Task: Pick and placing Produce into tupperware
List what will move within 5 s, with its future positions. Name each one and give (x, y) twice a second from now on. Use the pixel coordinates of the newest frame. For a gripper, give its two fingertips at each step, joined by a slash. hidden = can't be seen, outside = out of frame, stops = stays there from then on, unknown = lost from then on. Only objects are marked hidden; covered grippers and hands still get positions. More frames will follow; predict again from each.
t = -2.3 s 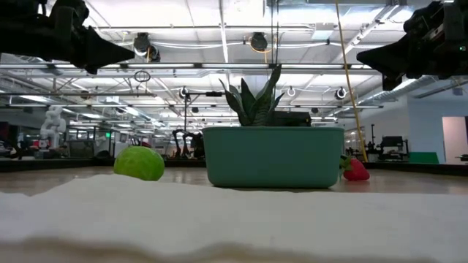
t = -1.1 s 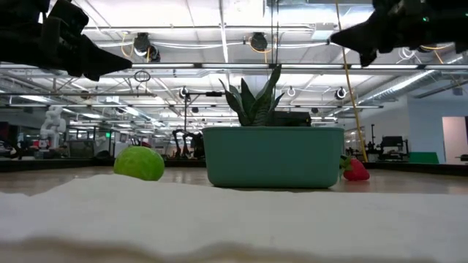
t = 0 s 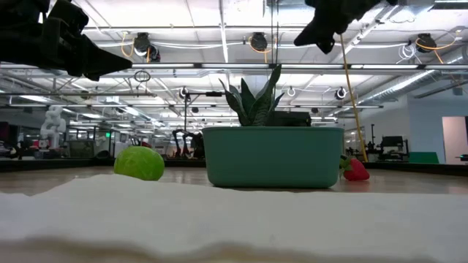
robot's right gripper: (296, 41)/(296, 41) (307, 60)/(307, 60) (321, 69)/(321, 69) (324, 67)/(324, 68) (333, 58)/(326, 73) (339, 76)/(330, 94) (350, 120)/(338, 131) (361, 148)/(345, 155) (356, 160)/(340, 165) (354, 168)/(340, 172) (353, 170)/(342, 172)

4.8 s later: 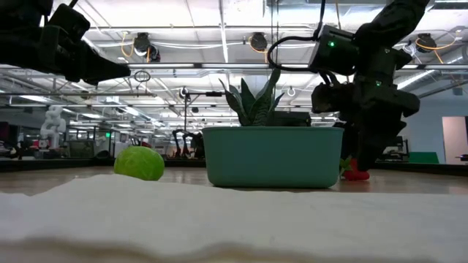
red strawberry: (355, 169) (354, 169) (347, 153) (338, 134) (323, 100) (308, 70) (289, 60) (280, 57) (281, 75) stops
robot's right gripper: (355, 170)/(341, 172) (351, 170)/(344, 172) (352, 166)/(346, 168) (338, 135)/(332, 138) (325, 102)/(320, 107) (310, 71)/(306, 77) (291, 58)/(287, 67) (281, 54)/(277, 64) (283, 72)/(278, 82) stops

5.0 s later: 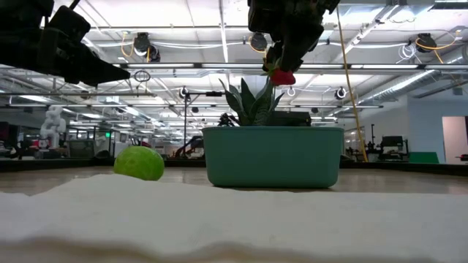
red strawberry: (281, 75) (282, 73) (284, 72) (288, 77) (291, 95) (282, 117) (283, 119) (285, 117) (290, 133) stops
robot's right gripper: (283, 72)/(278, 82) (286, 70)/(280, 80) (287, 69)/(281, 79) (287, 69)/(281, 80) (296, 97)/(287, 105) (286, 117)/(278, 124) (287, 121)/(279, 126) (285, 112)/(276, 119) (293, 134)/(282, 138) stops

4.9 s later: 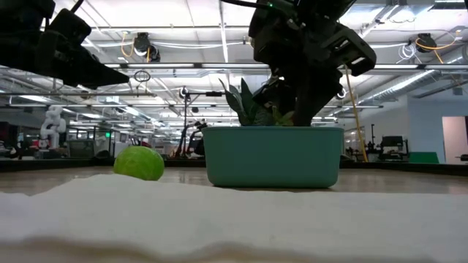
teal tupperware container: (273, 157) (273, 157) (273, 157) (274, 157) (282, 156) (284, 156) stops
robot's left gripper: (130, 80)/(129, 80) (130, 80)/(129, 80) (129, 81)/(129, 80) (129, 82)/(128, 82) (129, 83)/(128, 82) (128, 85)/(127, 85) (128, 86)/(127, 86) stops
robot's right gripper: (291, 130)/(279, 135) (293, 131)/(281, 135) (291, 153)/(280, 157) (300, 158)/(288, 161) (305, 174)/(293, 177) (301, 178)/(288, 181) (307, 178)/(289, 183) (303, 163)/(283, 168) (302, 162)/(283, 168) (290, 132)/(274, 137) (275, 134)/(273, 134)

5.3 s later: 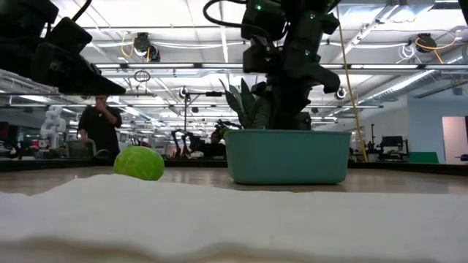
robot's left gripper: (126, 92)/(125, 92) (126, 93)/(125, 93) (126, 93)/(125, 93) (126, 93)/(125, 93) (126, 93)/(125, 93) (126, 92)/(125, 92) (133, 72)/(133, 72) (134, 71)/(133, 71) (133, 65)/(133, 65) (128, 59)/(128, 58) (128, 57)/(127, 56)
robot's right gripper: (272, 135)/(272, 135) (300, 147)/(300, 147) (307, 151)/(307, 151) (308, 151)/(308, 151) (311, 151)/(311, 151) (299, 136)/(299, 136) (294, 56)/(294, 56) (332, 20)/(332, 20) (353, 6)/(353, 6) (358, 50)/(358, 50) (361, 46)/(361, 46)

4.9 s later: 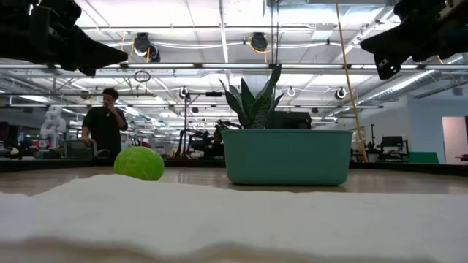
robot's left gripper: (128, 56)/(127, 56) (128, 57)/(127, 57) (128, 61)/(127, 60) (126, 68)/(126, 67) (125, 74)/(124, 74) (128, 53)/(127, 52) (148, 2)/(147, 0) outside outside outside outside
robot's right gripper: (362, 44)/(362, 44) (357, 49)/(357, 49) (359, 47)/(359, 47) (358, 65)/(358, 65) stops

